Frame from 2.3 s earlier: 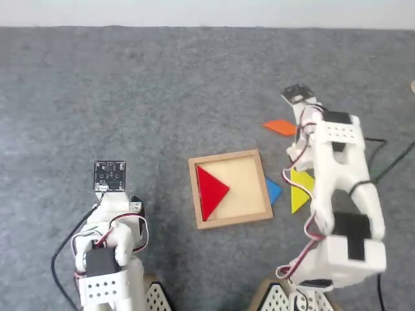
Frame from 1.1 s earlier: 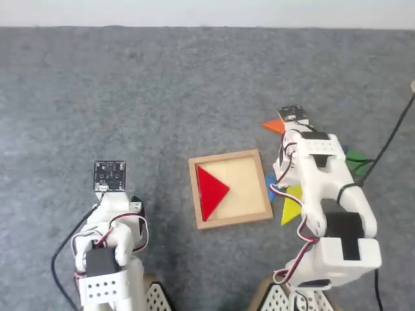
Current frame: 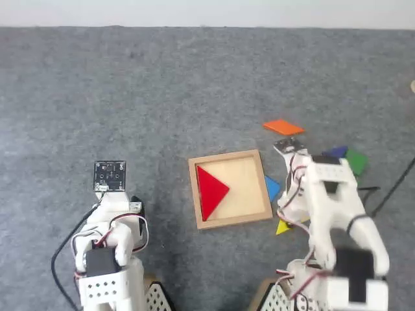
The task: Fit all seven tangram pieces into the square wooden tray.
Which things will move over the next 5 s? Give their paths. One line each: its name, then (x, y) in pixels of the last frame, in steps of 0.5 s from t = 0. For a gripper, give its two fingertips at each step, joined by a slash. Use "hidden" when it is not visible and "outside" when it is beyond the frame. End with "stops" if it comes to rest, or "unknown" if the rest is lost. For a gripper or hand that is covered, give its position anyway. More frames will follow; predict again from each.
large yellow triangle: (298, 210) (298, 202) (296, 190) (296, 189) (297, 184) (295, 182) (293, 187) (291, 192) (293, 194) (293, 195) (292, 203)
purple triangle: (335, 156) hidden (335, 156) (336, 155) (340, 149) (342, 146) (339, 156) hidden (338, 159) stops
right gripper: (295, 220)/(315, 211) (294, 210)/(314, 200) (292, 218)/(313, 208) (290, 231)/(311, 215) (290, 211)/(310, 196) (290, 210)/(309, 194) (290, 226)/(308, 209) (289, 207)/(310, 197) (286, 191)/(309, 188) stops

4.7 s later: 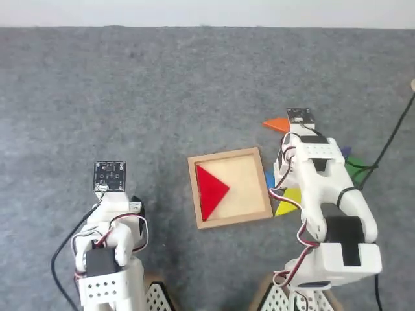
large yellow triangle: (292, 196) (292, 208) (292, 208) (294, 210) (301, 214) (304, 218) (306, 216) (307, 216) (307, 216) (303, 214) (303, 215)
right gripper: (285, 190)/(309, 189) (286, 191)/(309, 190) (283, 206)/(306, 206) (283, 205)/(307, 206) (290, 206)/(314, 210) (292, 209)/(316, 214) (324, 196)/(346, 206) (316, 202)/(339, 210) (302, 213)/(327, 218) (297, 205)/(322, 214) (294, 205)/(318, 215)

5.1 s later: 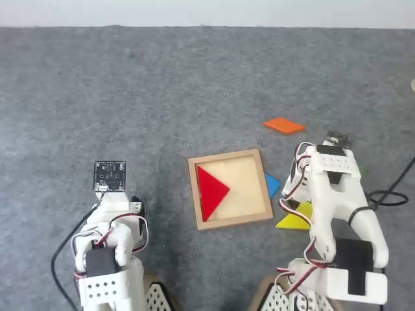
large yellow triangle: (303, 215) (303, 216) (300, 214) (300, 215) (303, 217) (306, 219) (306, 219) (306, 218) (331, 210) (334, 208) (333, 207)
right gripper: (293, 205)/(318, 215) (285, 205)/(311, 214) (284, 208)/(309, 215) (283, 209)/(308, 218) (287, 211)/(311, 221) (290, 213)/(313, 224) (292, 213)/(315, 223) (293, 213)/(315, 223) (318, 208)/(341, 215) (321, 211)/(345, 208) (320, 208)/(344, 204)

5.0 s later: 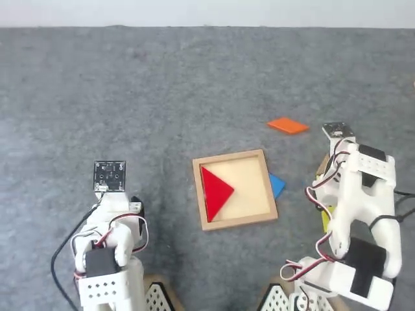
large yellow triangle: (333, 207) (333, 207) (332, 206) (332, 206) (329, 206) (324, 205) (301, 187) (287, 173) (243, 172) (231, 174) (227, 166)
right gripper: (320, 208)/(344, 204) (321, 205)/(342, 201) (319, 205)/(341, 200) (317, 206)/(340, 199) (316, 205)/(338, 199) (311, 205)/(333, 199) (291, 183)/(312, 179) (276, 167)/(298, 167) (230, 173)/(252, 166) (222, 168)/(243, 167) (219, 160)/(238, 171)

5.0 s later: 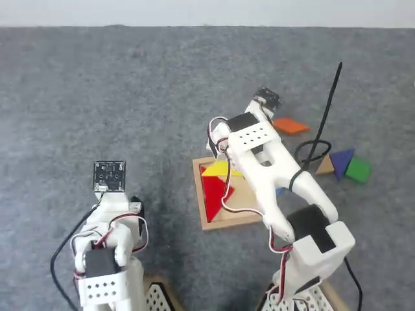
right gripper: (219, 160)/(238, 171) (217, 163)/(241, 185) (215, 164)/(242, 174) (216, 164)/(244, 163) (224, 163)/(247, 154) (229, 167)/(251, 158) (243, 168)/(265, 160) (257, 169)/(280, 162) (269, 160)/(292, 154) (278, 139)/(300, 133) (286, 136)/(305, 130)

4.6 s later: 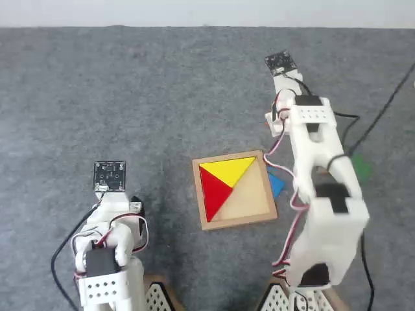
orange parallelogram: (286, 126) (292, 128) (314, 143) (362, 175) hidden (372, 199) hidden (365, 196) (367, 197) hidden hidden
green square: (359, 170) (359, 170) (359, 170) hidden (359, 170) (359, 170) (357, 170) (358, 170) (359, 170) (356, 168) (351, 165)
purple triangle: hidden hidden (342, 162) (343, 162) (343, 162) (343, 162) (343, 162) (343, 162) (343, 162) (340, 159) (336, 153)
right gripper: (280, 134)/(302, 128) (287, 137)/(306, 130) (310, 149)/(327, 143) (357, 178)/(372, 174) (372, 198)/(386, 198) (379, 204)/(393, 207) (358, 204)/(376, 202) (357, 200)/(374, 201) (363, 204)/(379, 210) (358, 203)/(374, 208) (346, 194)/(364, 196)

